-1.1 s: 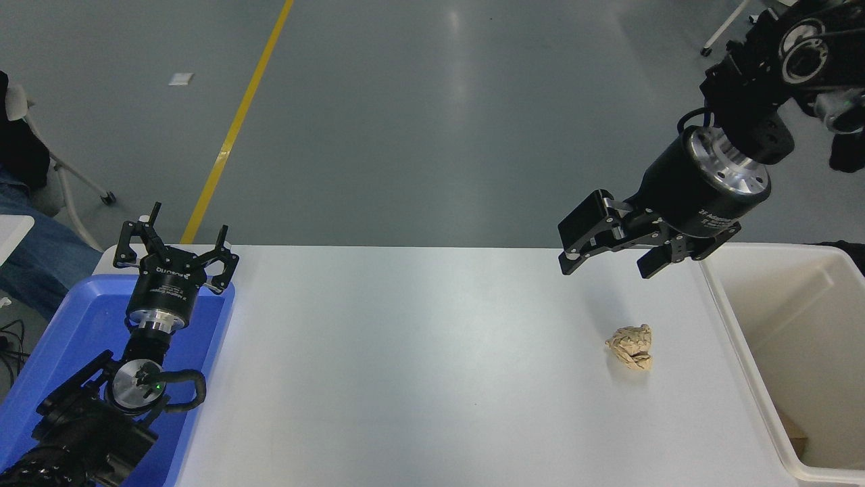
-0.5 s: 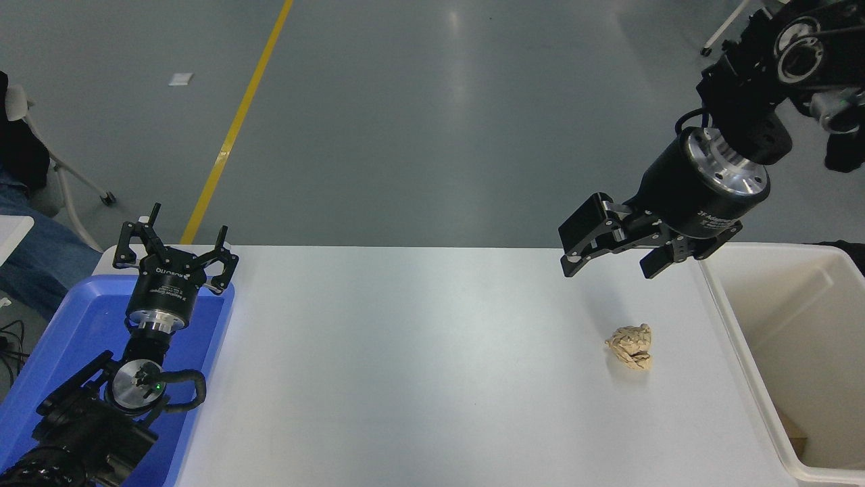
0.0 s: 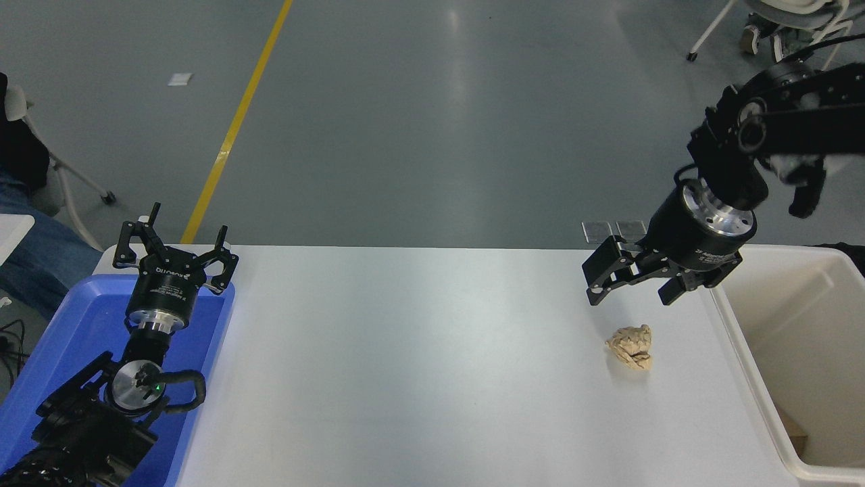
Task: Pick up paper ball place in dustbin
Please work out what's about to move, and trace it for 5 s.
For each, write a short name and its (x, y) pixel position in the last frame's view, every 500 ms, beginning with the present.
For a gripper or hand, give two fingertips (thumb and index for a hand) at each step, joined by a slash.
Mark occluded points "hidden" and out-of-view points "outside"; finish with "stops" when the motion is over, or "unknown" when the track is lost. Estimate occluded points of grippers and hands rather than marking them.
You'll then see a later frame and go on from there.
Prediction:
crumpled brown paper ball: (630, 346) (630, 346) (630, 347) (635, 342) (671, 304) (731, 256) (790, 250) (859, 276) (842, 335) (801, 369) (774, 371)
robot's right gripper: (597, 297)/(663, 297) (623, 310)/(679, 313) (608, 331)/(659, 339) (625, 344)/(625, 344) (664, 291)/(664, 291) (714, 240)/(714, 240) (765, 235)/(765, 235) outside (826, 328)/(826, 328) (770, 348)/(829, 373) (775, 326)/(833, 350)

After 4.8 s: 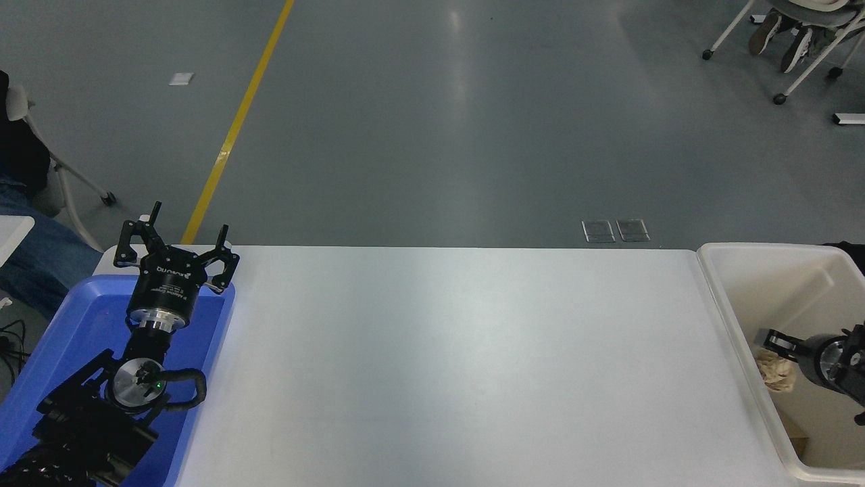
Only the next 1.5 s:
human hand: outside (780, 360)/(777, 371) (773, 394)/(779, 415) (818, 260)/(814, 291)
robot's right gripper: (765, 340)/(822, 364) (774, 276)/(838, 290) (652, 246)/(721, 246) (577, 276)/(654, 268)

